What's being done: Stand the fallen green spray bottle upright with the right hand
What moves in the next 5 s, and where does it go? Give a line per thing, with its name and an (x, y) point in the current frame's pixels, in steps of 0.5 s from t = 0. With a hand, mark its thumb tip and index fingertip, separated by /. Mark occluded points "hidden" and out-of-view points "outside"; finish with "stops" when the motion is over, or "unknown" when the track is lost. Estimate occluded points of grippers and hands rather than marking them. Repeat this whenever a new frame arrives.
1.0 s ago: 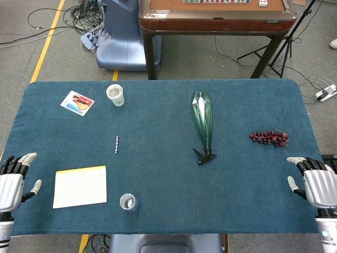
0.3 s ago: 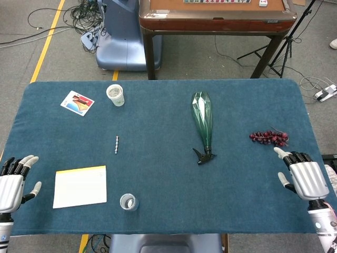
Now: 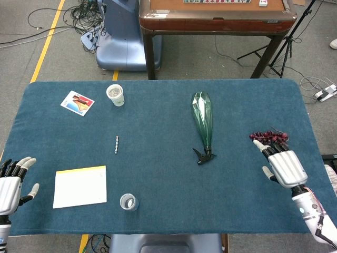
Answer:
green spray bottle: (203, 123) (203, 123) (203, 123) (192, 125) (190, 125) (190, 125) (190, 125) (182, 131) (184, 135) (190, 139) (191, 147)
left robot hand: (37, 184)/(35, 159) (36, 187)/(34, 161) (34, 187)/(32, 163) (29, 189)/(27, 165) (28, 191)/(25, 166) (25, 192)/(21, 168) (21, 194)/(16, 170) (22, 192)/(18, 168) (24, 192)/(21, 168) stops
right robot hand: (264, 167)/(254, 141) (237, 157)/(223, 139) (219, 153)/(206, 139) (190, 157)/(175, 143) (178, 149)/(164, 133) (176, 144)/(165, 132) (177, 144)/(168, 135) (173, 145)/(163, 134) (179, 143)/(175, 132) (189, 140)/(184, 130) (191, 149)/(185, 139)

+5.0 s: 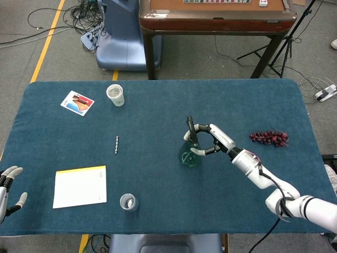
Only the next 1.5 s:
left robot hand: (26, 193)/(22, 169) (24, 193)/(21, 169) (25, 191)/(23, 166) (28, 188)/(26, 163)
right robot hand: (191, 149)/(185, 139) (197, 155)/(188, 131) (208, 155)/(200, 128) (233, 153)/(226, 130)

